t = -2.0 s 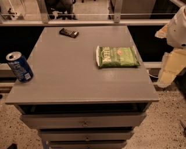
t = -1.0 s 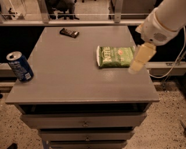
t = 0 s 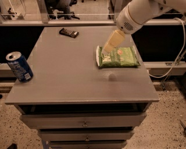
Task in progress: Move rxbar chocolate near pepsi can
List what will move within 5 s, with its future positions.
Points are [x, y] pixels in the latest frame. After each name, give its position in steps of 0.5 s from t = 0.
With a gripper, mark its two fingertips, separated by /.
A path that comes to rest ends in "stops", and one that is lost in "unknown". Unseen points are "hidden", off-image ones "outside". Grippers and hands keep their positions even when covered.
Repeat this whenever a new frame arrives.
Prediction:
robot gripper with yellow fingers: [104, 53]/[107, 45] [93, 49]/[96, 41] [81, 44]/[85, 37] [67, 40]/[72, 33] [58, 37]/[64, 30] [57, 36]/[62, 30] [58, 38]/[63, 31] [59, 39]/[65, 32] [62, 34]/[65, 30] [64, 30]/[65, 29] [64, 29]/[65, 28]

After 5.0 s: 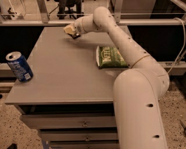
black rxbar chocolate bar: [73, 33] [73, 33] [73, 33] [73, 33] [73, 33] [72, 33] [72, 33] [69, 33] [67, 34] [65, 33] [63, 34]
robot gripper with yellow fingers: [64, 29]/[65, 28] [65, 31]/[66, 30] [68, 31]/[69, 30] [65, 36]/[69, 30] [62, 38]/[69, 31] [63, 38]/[68, 31] [65, 36]/[68, 31] [66, 34]/[68, 33] [65, 34]/[67, 32] [65, 32]/[66, 31] [64, 33]/[65, 32]

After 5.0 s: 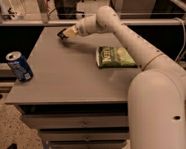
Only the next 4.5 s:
black rxbar chocolate bar: [63, 34] [60, 41] [54, 51] [48, 62] [46, 65] [43, 67] [41, 69] [42, 71] [44, 74] [44, 74]
robot gripper with yellow fingers: [64, 33]/[65, 32] [61, 39]/[62, 37] [55, 47]/[57, 45] [49, 55]/[50, 53] [44, 60]/[46, 57] [42, 62]/[43, 59] [39, 64]/[41, 61] [40, 68]/[43, 61] [42, 73]/[50, 61] [59, 55]/[67, 45]

